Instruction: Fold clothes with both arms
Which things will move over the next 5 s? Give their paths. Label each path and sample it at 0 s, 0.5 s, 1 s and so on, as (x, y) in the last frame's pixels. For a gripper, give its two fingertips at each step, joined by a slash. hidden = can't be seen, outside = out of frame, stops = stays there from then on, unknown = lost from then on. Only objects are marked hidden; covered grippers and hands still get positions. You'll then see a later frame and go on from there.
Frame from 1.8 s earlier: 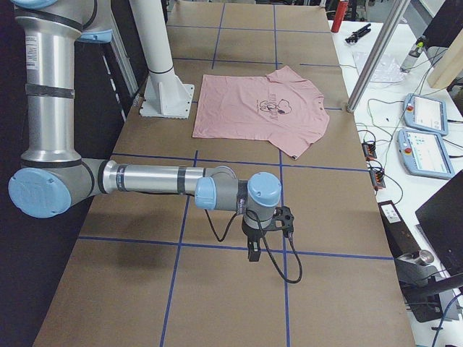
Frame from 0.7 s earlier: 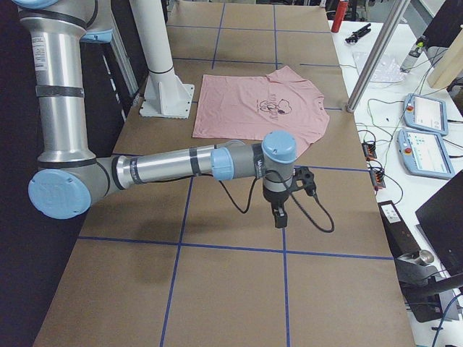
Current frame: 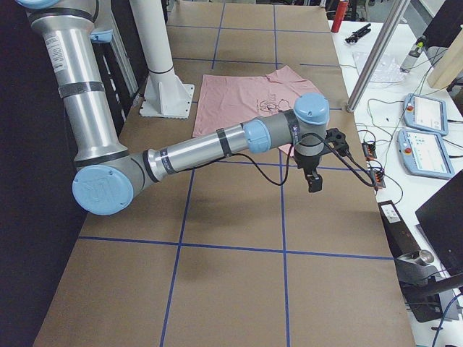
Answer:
robot's left gripper: outside (300, 3)/(293, 8) (297, 14)/(289, 19) stops
robot's right gripper: (301, 170)/(311, 191) (313, 147)/(322, 167) (316, 137)/(319, 154) (307, 139)/(308, 152) (301, 145)/(301, 156) (295, 151)/(296, 160) (294, 155)/(295, 161) (295, 157)/(295, 157) (300, 139)/(299, 139) (299, 122)/(299, 123) (297, 119)/(297, 119)

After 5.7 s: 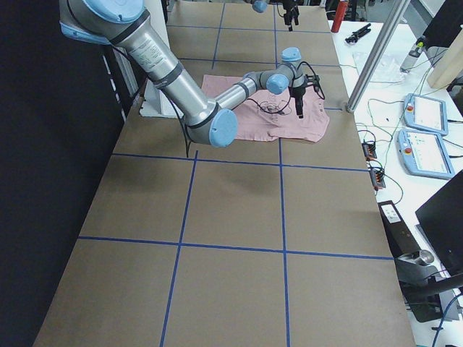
robot's left gripper: (296, 28)/(290, 33) (289, 48)/(288, 53) (287, 62)/(286, 66) (287, 65)/(287, 69) (286, 67)/(286, 71) (286, 69)/(286, 71) (287, 69)/(287, 69) (285, 72)/(285, 72) (283, 86)/(283, 86) (284, 86)/(284, 90) (279, 75)/(278, 83)
robot's right gripper: (301, 107)/(301, 118) (302, 120)/(306, 135) (300, 125)/(305, 140) (300, 126)/(305, 141) (300, 126)/(305, 141) (300, 126)/(305, 141) (300, 125)/(305, 141) (299, 126)/(304, 141) (299, 126)/(303, 141) (298, 125)/(302, 140) (282, 112)/(283, 127)

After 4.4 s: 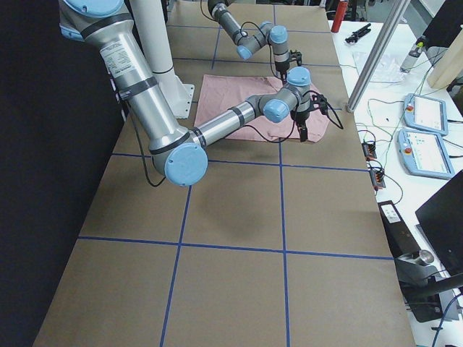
robot's left gripper: (284, 87)/(284, 90) (281, 77)/(281, 86) (265, 70)/(263, 77) (236, 66)/(235, 70) (212, 71)/(212, 75) (207, 74)/(207, 78) (206, 75)/(207, 79) stops
robot's right gripper: (298, 125)/(303, 141) (288, 114)/(290, 130) (249, 111)/(247, 125) (214, 112)/(209, 127) (205, 114)/(200, 127) (205, 114)/(199, 127) (204, 114)/(199, 127) (205, 113)/(199, 127) (204, 114)/(199, 127) (202, 117)/(196, 128) (199, 126)/(194, 134)

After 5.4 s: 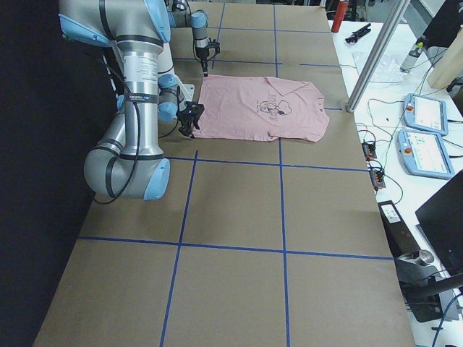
pink t-shirt: (261, 109) (261, 109) (261, 109) (260, 108) (259, 108) (250, 99) (256, 101) (263, 104) (267, 104) stops
robot's left gripper: (206, 78)/(206, 78) (206, 78)/(206, 78) (206, 78)/(206, 78) (206, 78)/(206, 78) (201, 68)/(201, 69) (198, 41)/(198, 41) (218, 44)/(218, 44) (247, 48)/(247, 49) (266, 49)/(266, 49) (280, 62)/(280, 62) (286, 65)/(286, 69)
robot's right gripper: (198, 130)/(193, 138) (198, 133)/(194, 140) (197, 133)/(194, 138) (196, 133)/(196, 134) (201, 122)/(201, 122) (198, 97)/(198, 97) (216, 87)/(216, 87) (256, 98)/(256, 98) (280, 105)/(280, 105) (298, 119)/(298, 119) (306, 124)/(305, 129)

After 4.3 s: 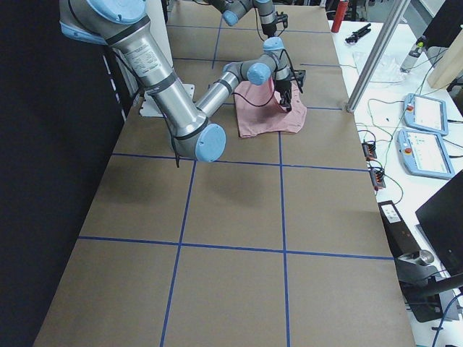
pink t-shirt: (270, 105) (270, 105) (271, 104) (271, 104) (271, 104) (271, 104) (271, 104) (271, 103) (278, 97) (285, 91) (293, 84)
robot's left gripper: (273, 55)/(273, 55) (285, 66)/(285, 67) (287, 62)/(286, 69) (280, 57)/(279, 65) (254, 63)/(253, 69) (241, 74)/(241, 78) (239, 76)/(239, 79) (239, 77)/(239, 77) (253, 64)/(253, 64) (286, 56)/(286, 57) (310, 59)/(310, 59)
robot's right gripper: (290, 111)/(290, 111) (304, 126)/(304, 127) (308, 118)/(306, 128) (306, 117)/(307, 130) (303, 118)/(304, 131) (302, 118)/(304, 132) (302, 118)/(304, 132) (302, 117)/(304, 131) (298, 111)/(300, 125) stops

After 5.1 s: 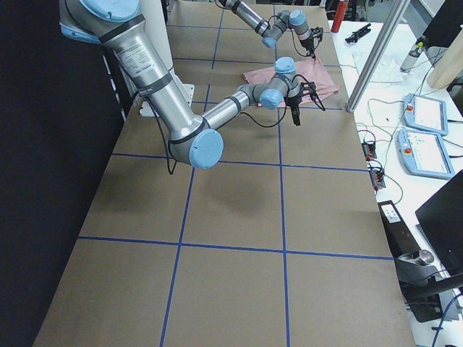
robot's left gripper: (313, 59)/(313, 59) (315, 50)/(313, 56) (313, 42)/(310, 52) stops
robot's right gripper: (297, 111)/(298, 125) (293, 109)/(292, 122) (288, 98)/(285, 108) (279, 89)/(275, 97) (272, 92)/(267, 99) (270, 94)/(265, 102) (268, 95)/(264, 102) (267, 98)/(265, 101) (266, 99)/(266, 101) (267, 101)/(267, 101) (261, 107)/(261, 107)

